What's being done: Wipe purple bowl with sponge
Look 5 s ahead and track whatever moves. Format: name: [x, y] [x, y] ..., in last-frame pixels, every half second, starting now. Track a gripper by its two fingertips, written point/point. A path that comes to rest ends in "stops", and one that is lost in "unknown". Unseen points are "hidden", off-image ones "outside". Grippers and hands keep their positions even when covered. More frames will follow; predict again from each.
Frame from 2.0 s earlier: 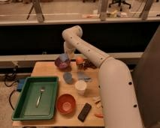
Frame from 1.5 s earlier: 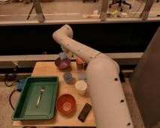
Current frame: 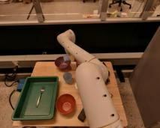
blue sponge: [66, 58] [65, 59] [63, 59] [62, 59] [61, 60] [59, 60] stops
robot's right gripper: [71, 58]/[71, 57] [69, 58]/[69, 57] [67, 59]/[67, 58] [66, 59]/[66, 58] [64, 59]/[64, 58] [62, 60]/[62, 60] stops

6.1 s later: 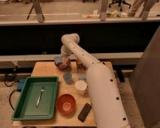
blue sponge: [58, 60] [58, 60] [59, 62] [60, 63] [60, 63] stops

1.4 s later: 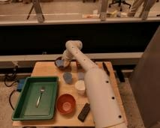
robot's right gripper: [63, 63]/[62, 63] [62, 61]/[62, 60] [62, 60]/[61, 59] [61, 60]/[61, 60] [61, 61]/[61, 61] [61, 62]/[61, 61] [63, 62]/[62, 61] [63, 62]/[63, 61] [63, 62]/[63, 61] [63, 62]/[63, 61] [63, 60]/[62, 59]

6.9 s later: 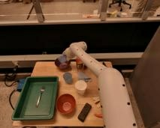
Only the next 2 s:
blue sponge: [63, 59] [62, 60] [60, 61] [59, 63] [61, 63]
robot's right gripper: [64, 57]/[64, 56] [63, 58]/[62, 57] [61, 59]/[61, 58] [60, 61]/[59, 61] [62, 60]/[62, 60]

